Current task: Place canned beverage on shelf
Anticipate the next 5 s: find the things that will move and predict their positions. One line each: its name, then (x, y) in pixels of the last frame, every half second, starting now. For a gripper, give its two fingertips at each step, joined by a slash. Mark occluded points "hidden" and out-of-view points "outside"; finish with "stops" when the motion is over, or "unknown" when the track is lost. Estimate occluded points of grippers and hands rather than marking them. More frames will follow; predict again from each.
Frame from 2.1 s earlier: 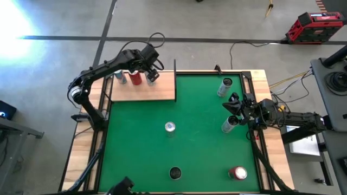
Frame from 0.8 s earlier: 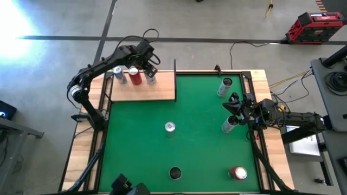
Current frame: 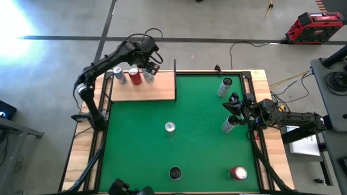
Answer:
robot's left gripper: (142, 63)/(149, 67) (146, 63)/(154, 66) (145, 64)/(153, 66) (144, 65)/(152, 67) (143, 65)/(152, 67) (140, 63)/(154, 67) (147, 69)/(160, 76) (156, 97)/(165, 103) (158, 120)/(165, 125) (159, 124)/(170, 134) (163, 123)/(174, 135)

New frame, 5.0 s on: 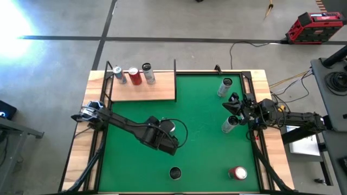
robot's left gripper: (163, 123)/(174, 135) (164, 120)/(176, 128) (163, 123)/(175, 129) (167, 125)/(174, 129) (170, 121)/(173, 129) (179, 126)/(175, 134) (183, 134)/(176, 140) (180, 130)/(174, 136) stops

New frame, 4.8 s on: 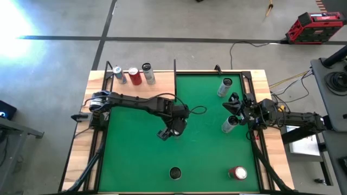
green can with silver lid: (176, 132) (176, 132) (176, 132) (176, 132) (176, 132) (176, 132) (174, 130) (171, 128) (168, 126) (156, 118) (139, 107)
robot's left gripper: (180, 128)/(174, 136) (181, 127)/(175, 136) (186, 123)/(182, 137) (180, 108)/(190, 118) (173, 115)/(186, 120) (169, 124)/(182, 128) (170, 128)/(183, 132) (172, 130)/(180, 132) (164, 125)/(171, 129) (153, 119)/(160, 123) (136, 106)/(144, 109)

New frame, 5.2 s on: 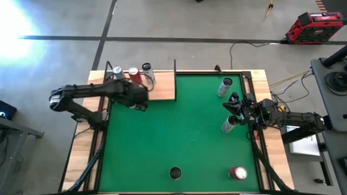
green can with silver lid: (131, 102) (125, 96) (127, 92) (122, 88) (120, 88) stops
robot's left gripper: (131, 102)/(138, 105) (125, 97)/(133, 99) (123, 91)/(131, 93) (118, 87)/(126, 88) (116, 87)/(124, 87) stops

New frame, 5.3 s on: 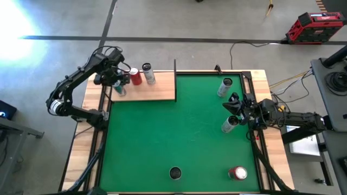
robot's left gripper: (113, 86)/(123, 86) (111, 89)/(124, 86) (112, 91)/(124, 84) (113, 90)/(122, 84) (115, 89)/(122, 86) (115, 87)/(123, 86) (114, 88)/(123, 86) (113, 89)/(123, 87) (117, 92)/(130, 91) (129, 105)/(143, 105) (142, 121)/(155, 125)

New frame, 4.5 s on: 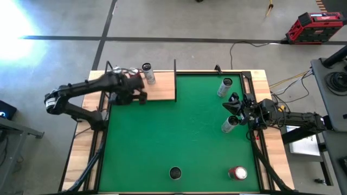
robot's left gripper: (129, 105)/(143, 105) (142, 121)/(155, 125) (151, 125)/(162, 135) (155, 133)/(165, 147) (160, 140)/(170, 156) (163, 149)/(172, 166) (161, 160)/(171, 177) (159, 167)/(168, 184) (162, 170)/(170, 187) (167, 166)/(177, 182) (170, 163)/(180, 179)

